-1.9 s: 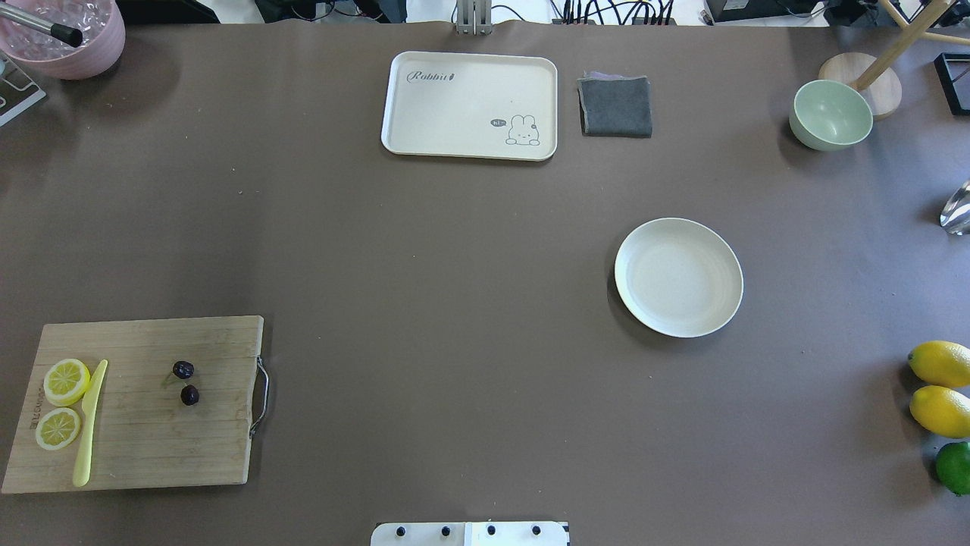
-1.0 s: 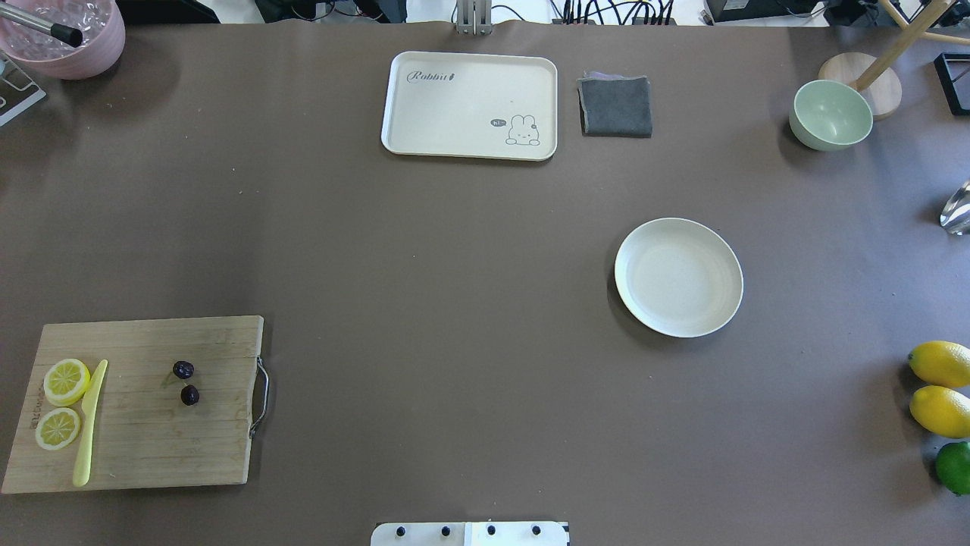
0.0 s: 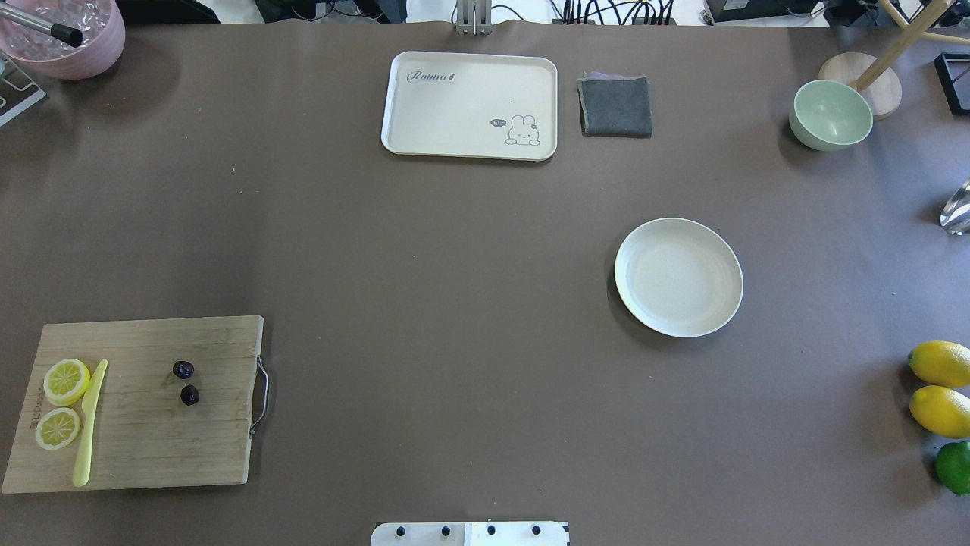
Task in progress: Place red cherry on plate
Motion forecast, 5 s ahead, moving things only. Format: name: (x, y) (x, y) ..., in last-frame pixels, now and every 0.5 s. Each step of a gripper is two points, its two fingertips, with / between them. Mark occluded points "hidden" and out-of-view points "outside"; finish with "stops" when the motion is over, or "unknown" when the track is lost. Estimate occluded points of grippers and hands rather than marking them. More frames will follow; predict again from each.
round white plate: (679, 278) (679, 278) (679, 278) (679, 278) (679, 278) (679, 278) (679, 278) (679, 278) (679, 278) (679, 278) (603, 287)
robot's right gripper: outside outside outside outside (862, 274)/(902, 261) (759, 290)/(797, 278) (737, 287)/(771, 279) (722, 274)/(762, 268) (721, 269)/(745, 266) (726, 266)/(727, 266) (676, 270)/(677, 270)

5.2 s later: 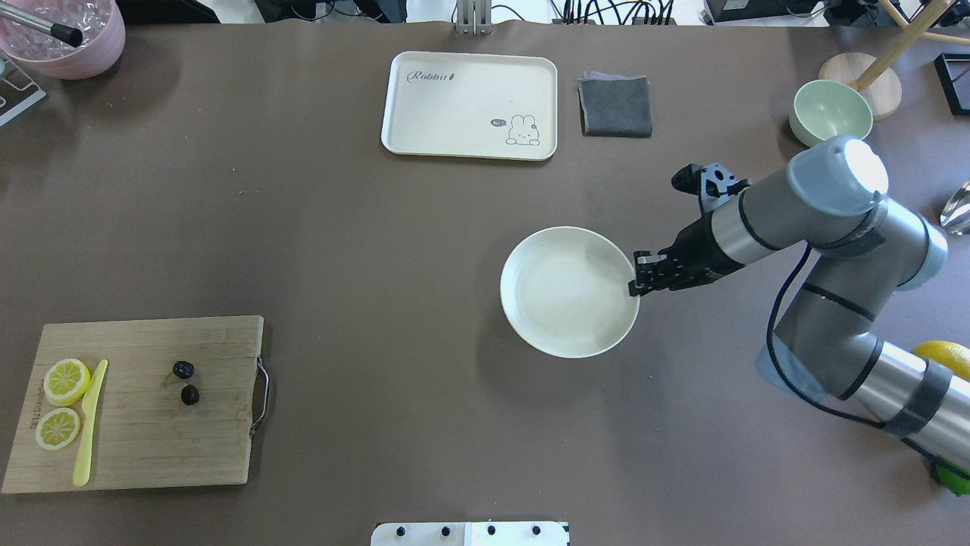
round white plate: (570, 291) (506, 326) (485, 347) (470, 365) (465, 372) stops
pair of dark red cherries: (185, 382) (185, 382) (185, 382) (185, 382) (185, 382) (185, 382) (185, 382) (192, 381) (251, 364) (418, 348) (448, 355)
robot's left gripper: outside outside/(10, 301) (64, 355)/(125, 346) (104, 350)/(161, 343) (127, 356)/(180, 351) (143, 371)/(190, 368) (164, 374)/(188, 372) (184, 366)/(191, 366) (286, 333)/(294, 331) (409, 338)/(415, 337) (440, 356)/(446, 354)
robot's right gripper: (631, 291)/(633, 291) (551, 343)/(553, 343) (541, 358)/(543, 358) (530, 369)/(532, 369) (527, 363)/(542, 364) (567, 317)/(613, 326) (616, 304)/(665, 313) (636, 300)/(685, 309) (707, 273)/(754, 281) (813, 259)/(857, 262) (844, 250)/(888, 253)

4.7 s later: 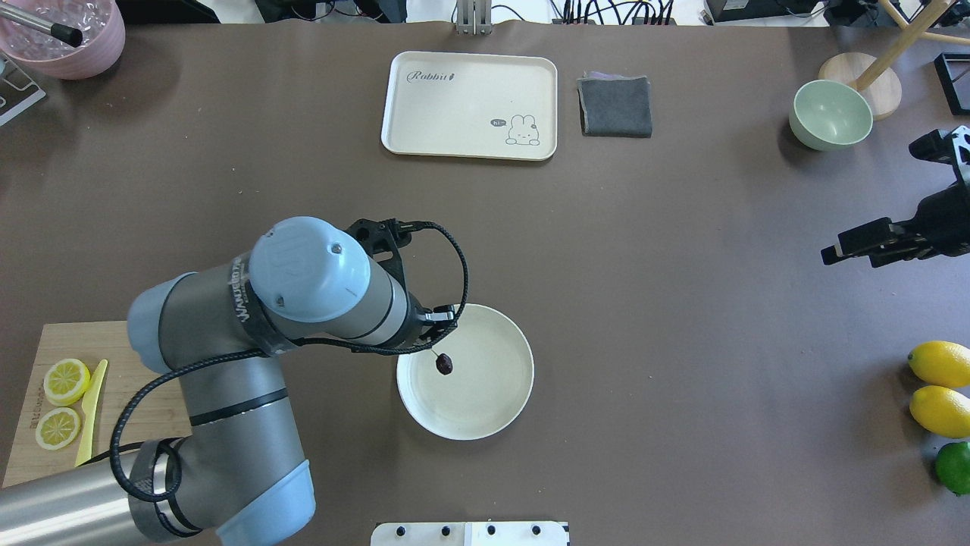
pair of dark red cherries: (438, 352) (453, 356) stops
robot's left gripper: (424, 345)/(430, 343) (444, 356)/(452, 354) (376, 320)/(432, 304) (223, 248)/(289, 249) (13, 189)/(80, 211) outside outside outside outside outside outside
robot's right gripper: (829, 259)/(873, 261) (853, 242)/(897, 246) (863, 236)/(906, 240) (907, 209)/(952, 210) outside outside outside outside outside outside outside

